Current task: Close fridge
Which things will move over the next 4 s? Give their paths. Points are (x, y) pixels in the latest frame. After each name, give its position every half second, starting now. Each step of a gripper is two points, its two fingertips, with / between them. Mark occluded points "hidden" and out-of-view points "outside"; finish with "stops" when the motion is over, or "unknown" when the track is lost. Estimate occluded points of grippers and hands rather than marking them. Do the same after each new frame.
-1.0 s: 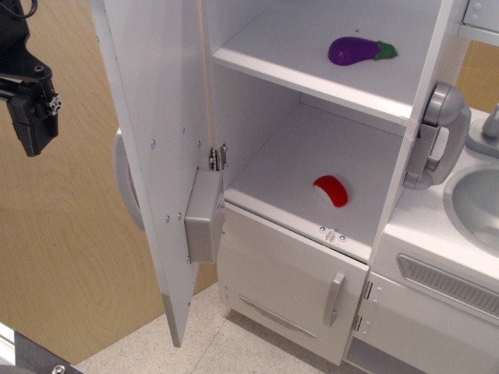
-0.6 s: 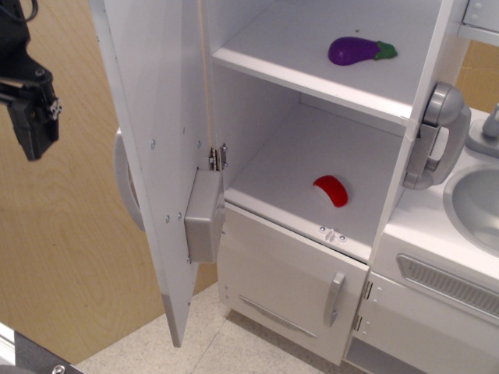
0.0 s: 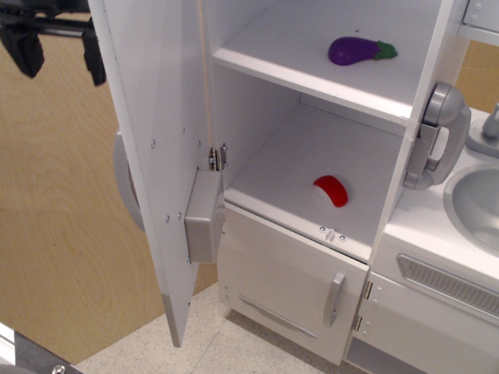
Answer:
white fridge door: (162, 140) (182, 142) (221, 144) (254, 139) (285, 133) (296, 130) (305, 127) (309, 123) (313, 117)
black robot gripper: (32, 77)/(98, 85) (68, 89)/(133, 99) (111, 111)/(175, 125) (154, 91)/(216, 103) (189, 85)/(249, 97) (210, 91)/(266, 101) (232, 99)/(283, 108) (234, 86)/(286, 92) (241, 73)/(292, 76)

